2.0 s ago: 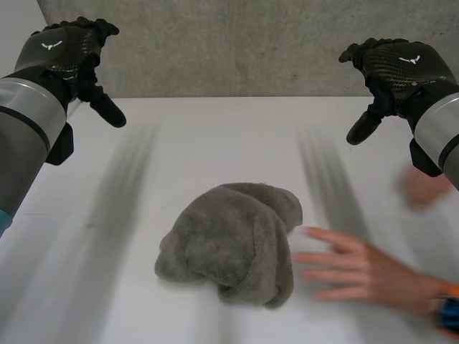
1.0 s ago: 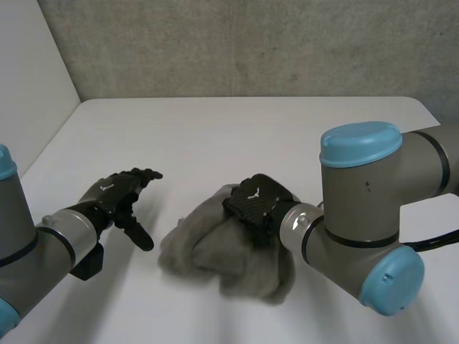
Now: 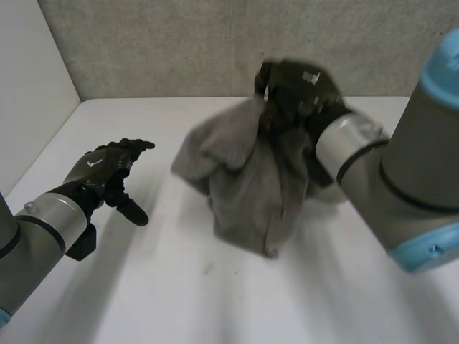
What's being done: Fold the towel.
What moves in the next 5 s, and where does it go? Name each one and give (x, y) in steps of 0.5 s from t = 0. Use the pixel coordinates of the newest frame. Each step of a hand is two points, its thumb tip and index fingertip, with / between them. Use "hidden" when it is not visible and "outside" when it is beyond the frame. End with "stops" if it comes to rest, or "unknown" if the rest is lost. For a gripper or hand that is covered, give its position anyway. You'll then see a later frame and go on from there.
gray towel: (255, 176) (262, 179) (257, 175) (248, 170) (241, 171) (246, 194) (251, 218) (255, 236) stops
left robot hand: (143, 221)/(152, 145) (200, 230)/(205, 172) (195, 205)/(201, 161) (175, 173)/(184, 140) (159, 156)/(171, 132) (160, 204)/(174, 177) (161, 252)/(176, 222) (160, 290)/(176, 257) (150, 289)/(165, 254) (148, 291)/(163, 254) (152, 261)/(166, 225)
right robot hand: (264, 126)/(259, 97) (280, 129)/(273, 98) (297, 129)/(290, 100) (314, 129)/(307, 102) (323, 135)/(314, 109) (301, 165)/(278, 134) (280, 195)/(241, 160) (259, 220)/(212, 185) (240, 229)/(213, 213) (235, 221)/(214, 207) (266, 197)/(243, 176)

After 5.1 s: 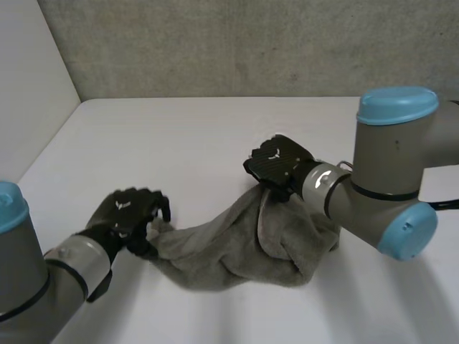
gray towel: (257, 236) (257, 236) (257, 236) (259, 235) (265, 231) (267, 231) (258, 215) (244, 186) (245, 164) (251, 142) (229, 83)
left robot hand: (153, 255)/(166, 219) (183, 219)/(197, 185) (202, 220)/(216, 189) (216, 229)/(230, 198) (219, 233)/(238, 190) (242, 223)/(261, 177) (210, 191)/(225, 157) (133, 151)/(141, 134) (113, 95)/(122, 73) (108, 73)/(115, 53) (109, 58)/(114, 44)
right robot hand: (272, 192)/(248, 170) (280, 203)/(259, 179) (279, 202)/(257, 177) (284, 194)/(261, 169) (321, 173)/(304, 148) (354, 179)/(339, 157) (376, 167)/(363, 148) (393, 132)/(384, 115) (409, 75)/(398, 58) (388, 59)/(377, 43) (360, 57)/(352, 43)

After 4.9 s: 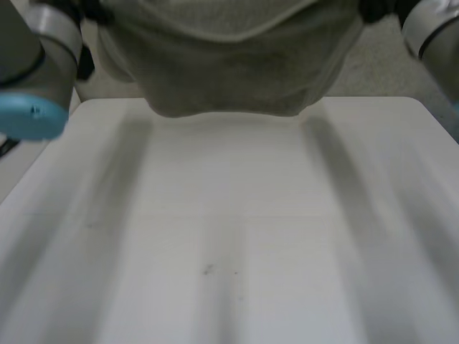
gray towel: (229, 57) (229, 185) (228, 188) (228, 189) (228, 189) (228, 189) (228, 189) (224, 189) (219, 190) stops
left robot hand: (105, 19)/(110, 5) (125, 218)/(131, 201) (127, 204)/(131, 166) (158, 221)/(164, 177) (153, 226)/(156, 184) (120, 225)/(119, 184) (133, 239)/(137, 193) (116, 241)/(113, 198) (89, 242)/(87, 192) (91, 257)/(106, 198) (85, 266)/(107, 221)
right robot hand: (367, 14)/(362, 1) (331, 226)/(313, 208) (336, 206)/(316, 175) (331, 223)/(311, 189) (323, 234)/(302, 198) stops

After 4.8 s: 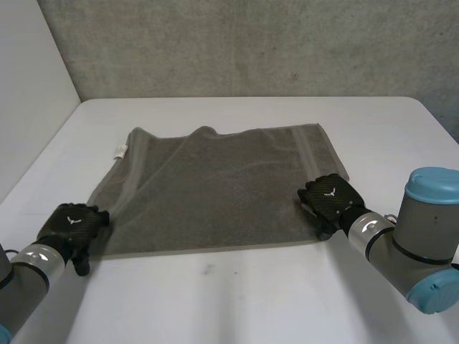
gray towel: (217, 192) (217, 192) (219, 190) (221, 187) (224, 184) (224, 183) (225, 182) (228, 178) (226, 171) (233, 172) (241, 187)
left robot hand: (83, 271)/(107, 221) (88, 260)/(108, 219) (90, 247)/(107, 215) (90, 233)/(103, 209) (89, 219)/(99, 204) (91, 204)/(99, 190) (95, 187)/(102, 173) (104, 159)/(109, 144) (99, 148)/(103, 135) (98, 184)/(104, 170) (99, 216)/(107, 202)
right robot hand: (322, 235)/(303, 200) (322, 236)/(303, 200) (330, 230)/(310, 194) (343, 220)/(322, 183) (356, 210)/(334, 172) (351, 231)/(325, 193) (334, 245)/(307, 208) (276, 239)/(258, 200) (291, 220)/(285, 196) (357, 180)/(353, 164) (391, 170)/(382, 156)

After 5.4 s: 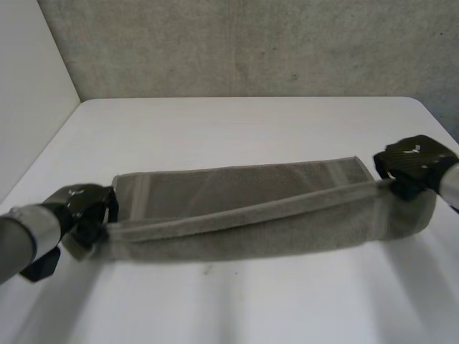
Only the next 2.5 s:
gray towel: (247, 212) (245, 196) (245, 196) (245, 196) (260, 198) (321, 203)
left robot hand: (101, 235)/(113, 221) (125, 182)/(131, 170) (123, 163)/(127, 120) (125, 170)/(128, 108) (132, 207)/(135, 146) (131, 209)/(135, 146)
right robot hand: (395, 188)/(382, 176) (354, 158)/(344, 143) (377, 152)/(361, 114) (387, 172)/(370, 129) (395, 216)/(384, 188) (458, 201)/(456, 178)

